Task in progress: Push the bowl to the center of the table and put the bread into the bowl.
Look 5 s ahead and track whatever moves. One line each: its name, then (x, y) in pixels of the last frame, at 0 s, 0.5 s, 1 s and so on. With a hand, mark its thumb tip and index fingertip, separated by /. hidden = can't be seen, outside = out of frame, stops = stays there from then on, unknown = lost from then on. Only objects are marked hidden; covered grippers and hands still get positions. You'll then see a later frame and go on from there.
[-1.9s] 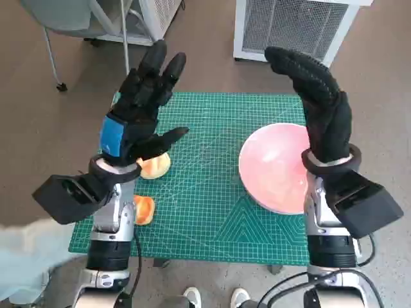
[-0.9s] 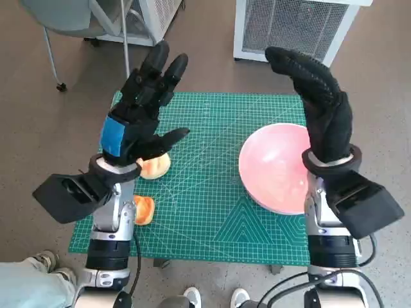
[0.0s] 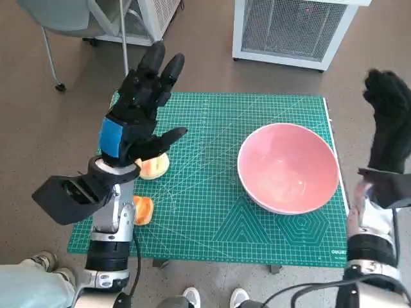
pink bowl: (288, 169) (288, 169) (278, 162) (260, 160) (240, 160) (227, 161) (223, 162) stops
hand on the left: (186, 130)/(182, 55) (187, 129)/(182, 55) (186, 129)/(180, 55) (184, 130)/(178, 56) (182, 129)/(174, 55) (181, 128)/(172, 55) (181, 130)/(172, 58) (183, 132)/(176, 60) (182, 133)/(179, 58) (154, 139)/(158, 64) (127, 145)/(137, 69)
hand on the right: (410, 96)/(373, 72) (397, 116)/(357, 105) (359, 126)/(324, 120) (331, 124)/(297, 122) (310, 115)/(274, 116) (295, 107)/(259, 110) (294, 97)/(258, 99) (315, 81)/(268, 70) (322, 92)/(258, 60) (324, 95)/(257, 61) (326, 98)/(257, 62)

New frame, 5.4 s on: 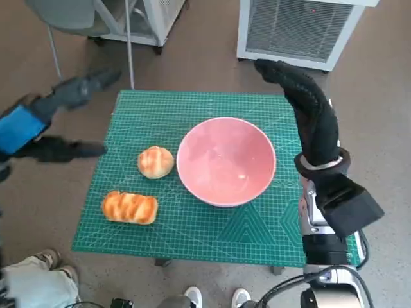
long striped bread: (128, 208) (128, 208) (128, 208) (128, 208) (128, 208) (129, 209) (129, 209) (130, 205) (130, 205) (130, 203) (139, 160)
hand on the left: (105, 150)/(119, 74) (102, 188)/(127, 127) (106, 211)/(132, 158) (116, 227)/(143, 178) (126, 236)/(152, 191) (132, 236)/(156, 198) (137, 227)/(155, 197) (140, 223)/(154, 194) (141, 222)/(152, 194) (141, 222)/(153, 191) (153, 184)/(162, 147)

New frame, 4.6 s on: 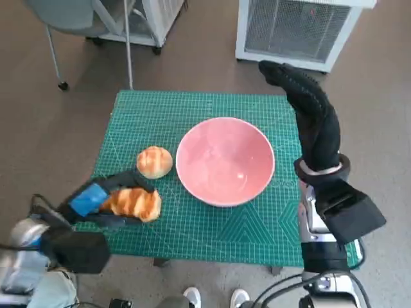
long striped bread: (130, 203) (141, 149) (176, 108) (229, 104) (241, 129) (232, 152) (223, 167) (221, 174) (225, 171) (225, 168) (225, 166)
hand on the left: (141, 222)/(153, 191) (155, 175)/(164, 136) (190, 138)/(203, 92) (239, 131)/(262, 89) (249, 150)/(271, 120) (237, 165)/(259, 132) (227, 166)/(253, 112) (192, 158)/(215, 80) (145, 147)/(161, 57) (143, 158)/(157, 80) (146, 166)/(160, 100)
hand on the right: (331, 106)/(261, 65) (333, 106)/(262, 65) (336, 107)/(265, 64) (341, 107)/(269, 63) stops

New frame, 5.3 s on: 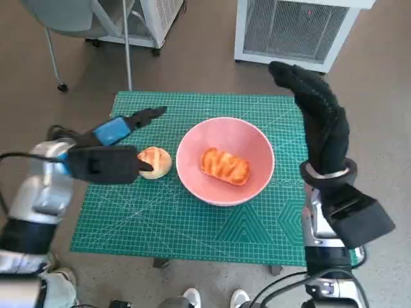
round bread bun: (153, 163) (153, 163) (153, 163) (154, 159) (156, 158) (159, 132) (177, 126) (203, 146) (229, 166) (212, 181) (207, 176)
hand on the left: (153, 169)/(166, 108) (155, 173)/(167, 121) (156, 176)/(167, 134) (158, 175)/(168, 137) (158, 175)/(171, 144) (160, 149)/(174, 118) (175, 143)/(192, 109) (199, 163)/(221, 127) (223, 184)/(250, 146) (223, 168)/(246, 106) (196, 131)/(213, 46)
hand on the right: (342, 108)/(270, 65) (345, 107)/(272, 64) (348, 106)/(273, 63) (349, 106)/(274, 63) (351, 106)/(275, 63) stops

